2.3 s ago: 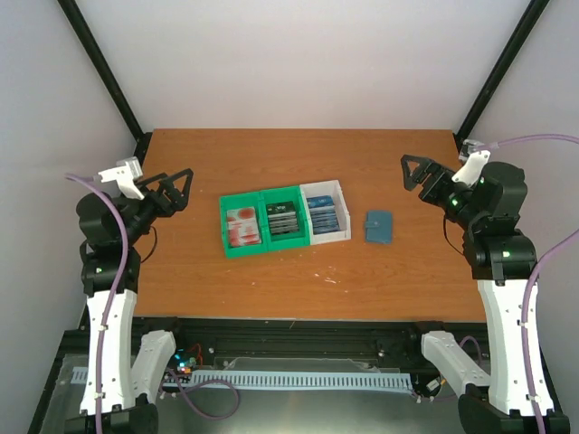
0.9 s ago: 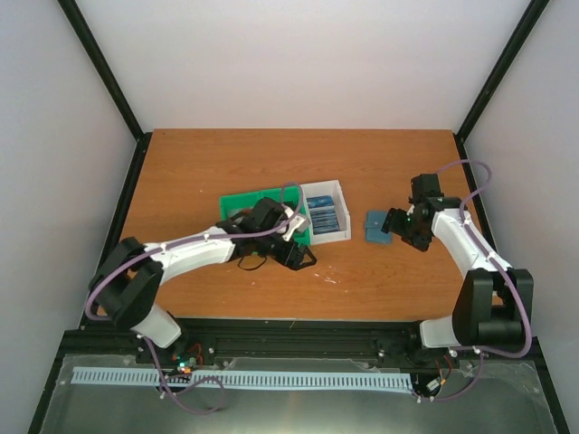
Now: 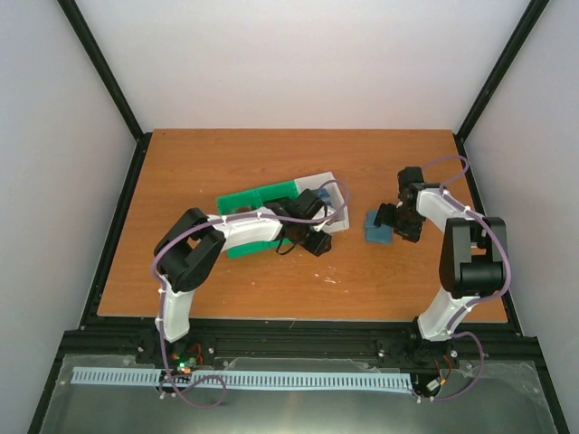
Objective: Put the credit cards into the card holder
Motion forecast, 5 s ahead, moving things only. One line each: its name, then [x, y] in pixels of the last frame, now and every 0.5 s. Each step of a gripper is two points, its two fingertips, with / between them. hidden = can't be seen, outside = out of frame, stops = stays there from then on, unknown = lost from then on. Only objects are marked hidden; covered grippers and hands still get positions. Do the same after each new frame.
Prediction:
blue card holder: [378, 227] [378, 227] [379, 227] [373, 231] [371, 232] [369, 233] [361, 236] [334, 254] [328, 257] [322, 259] [318, 261]
robot's left gripper: [316, 239]/[328, 247] [306, 227]/[320, 235] [308, 233]/[323, 241] [300, 243]/[316, 250] [297, 247]/[315, 251] [298, 248]/[315, 251] [301, 245]/[318, 248] [299, 248]/[316, 248] [294, 248]/[310, 246] [290, 254]/[305, 250] [292, 263]/[304, 256]
robot's right gripper: [377, 226]/[402, 237] [370, 217]/[395, 225] [386, 214]/[409, 221] [376, 251]/[400, 258] [366, 230]/[391, 237] [368, 224]/[389, 230] [365, 231]/[378, 235] [335, 251]/[344, 253] [326, 252]/[333, 254] [323, 251]/[333, 255] [327, 262]/[337, 266]

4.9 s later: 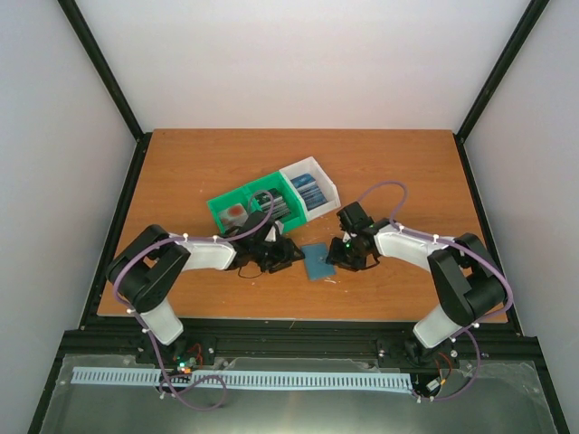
blue card holder: [318, 261] [315, 259] [315, 257] [315, 254] [314, 250] [313, 247] [313, 244] [313, 242] [314, 246] [319, 255] [321, 253]
robot's left gripper: [291, 263]/[304, 256] [300, 263]/[308, 257] [305, 259]/[308, 257] [309, 252]/[311, 251] [309, 251]/[310, 251] [307, 247]/[308, 247] [305, 244]/[307, 244] [306, 243]/[307, 242] [305, 242]/[308, 242] [294, 252]/[313, 249] [297, 256]/[319, 254]
robot's right gripper: [327, 262]/[338, 265] [317, 265]/[326, 269] [316, 265]/[324, 269] [320, 248]/[336, 252] [319, 251]/[334, 253] [339, 255]/[353, 256] [323, 243]/[340, 246] [326, 250]/[336, 252] [325, 250]/[326, 250] [337, 260]/[337, 260] [336, 253]/[337, 253]

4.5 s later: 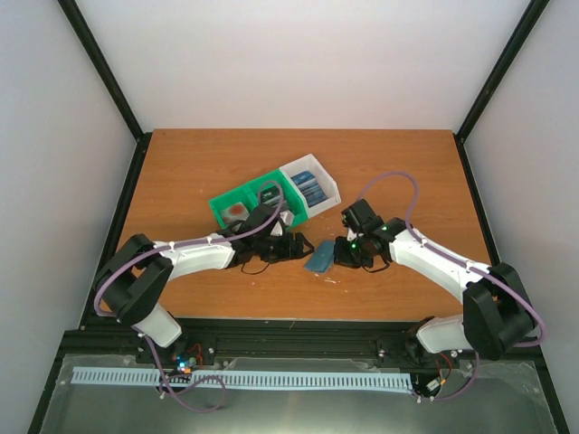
blue card holder: [320, 256] [321, 253] [320, 252] [320, 251] [323, 249] [327, 248] [331, 248] stops
robot's left gripper: [294, 253]/[313, 249] [297, 256]/[320, 254] [302, 255]/[324, 254] [306, 255]/[326, 255] [303, 253]/[317, 252] [301, 255]/[314, 254] [302, 255]/[313, 255] [304, 256]/[314, 255] [306, 256]/[315, 255] [303, 254]/[314, 254] [302, 253]/[312, 251]
robot's right gripper: [337, 260]/[337, 260] [336, 253]/[337, 253] [336, 253]/[336, 254] [336, 253]/[336, 253] [349, 250]/[349, 250] [358, 248]/[360, 249] [361, 235]/[374, 236] [351, 229]/[362, 230] [333, 236]/[343, 236] [328, 252]/[343, 251] [326, 252]/[348, 250]

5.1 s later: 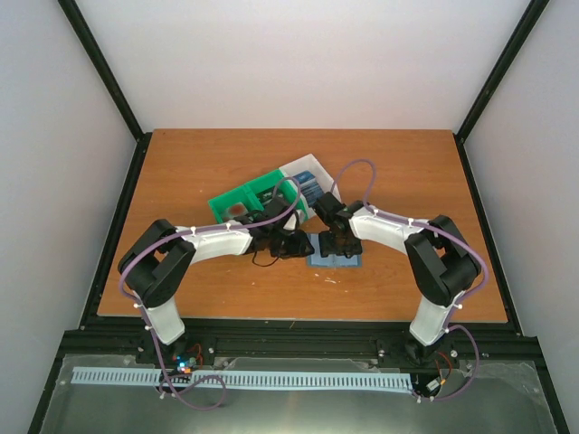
robot's left gripper: [305, 252]/[313, 251] [308, 255]/[312, 255] [309, 257]/[309, 257] [308, 257]/[308, 257] [308, 257]/[308, 257] [308, 258]/[308, 258] [308, 258]/[309, 258] [299, 256]/[311, 254] [274, 226]/[292, 223] [246, 207]/[265, 208] [237, 213]/[247, 217]
robot's right gripper: [326, 252]/[348, 250] [318, 244]/[340, 241] [313, 251]/[334, 248] [323, 250]/[337, 247] [341, 248]/[355, 245] [341, 233]/[356, 231] [323, 239]/[335, 238] [323, 252]/[341, 250] [323, 251]/[342, 249] [319, 235]/[339, 233] [321, 230]/[340, 229]

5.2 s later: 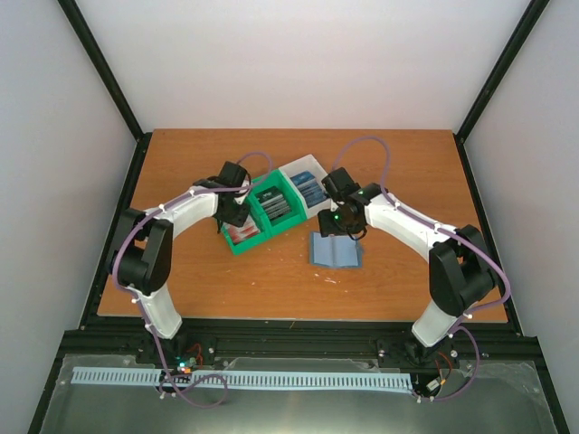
green and white card tray: [275, 204] [275, 204] [272, 203] [271, 203] [271, 203] [267, 200] [266, 198] stops
robot's left gripper: [230, 215]/[240, 219] [232, 213]/[238, 215] [233, 209]/[237, 211] [232, 207]/[234, 208] [229, 196]/[232, 198] [226, 196]/[232, 199] [223, 192]/[228, 195] [222, 185]/[223, 186] [225, 184]/[225, 184] [222, 180]/[226, 183] [195, 172]/[215, 178]
robot's right gripper: [321, 230]/[340, 228] [324, 231]/[342, 230] [324, 232]/[343, 230] [324, 232]/[343, 231] [324, 232]/[343, 231] [324, 231]/[343, 229] [324, 228]/[342, 226] [325, 228]/[343, 225] [325, 226]/[344, 223] [324, 223]/[343, 221] [320, 218]/[338, 216]

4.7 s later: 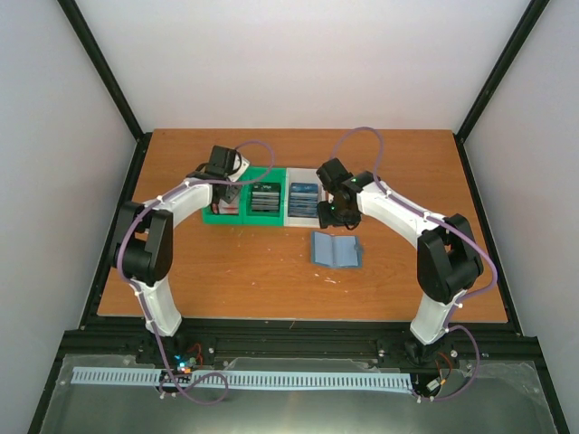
green and white card tray: [264, 196] [264, 196] [263, 196] [260, 198] [259, 208] stops
robot's left gripper: [217, 179]/[228, 187] [192, 171]/[209, 173] [203, 182]/[207, 182] [198, 192]/[201, 192] [197, 218]/[200, 216] [196, 236]/[213, 228] [212, 220]/[226, 218] [215, 217]/[228, 219] [216, 215]/[229, 218] [216, 214]/[229, 217] [210, 218]/[226, 221]
robot's right gripper: [323, 223]/[342, 221] [319, 217]/[337, 215] [318, 216]/[336, 215] [315, 210]/[331, 209] [313, 212]/[328, 211] [321, 201]/[332, 200] [320, 199]/[331, 199] [300, 214]/[316, 215] [287, 218]/[305, 220] [280, 214]/[300, 218] [277, 213]/[297, 216]

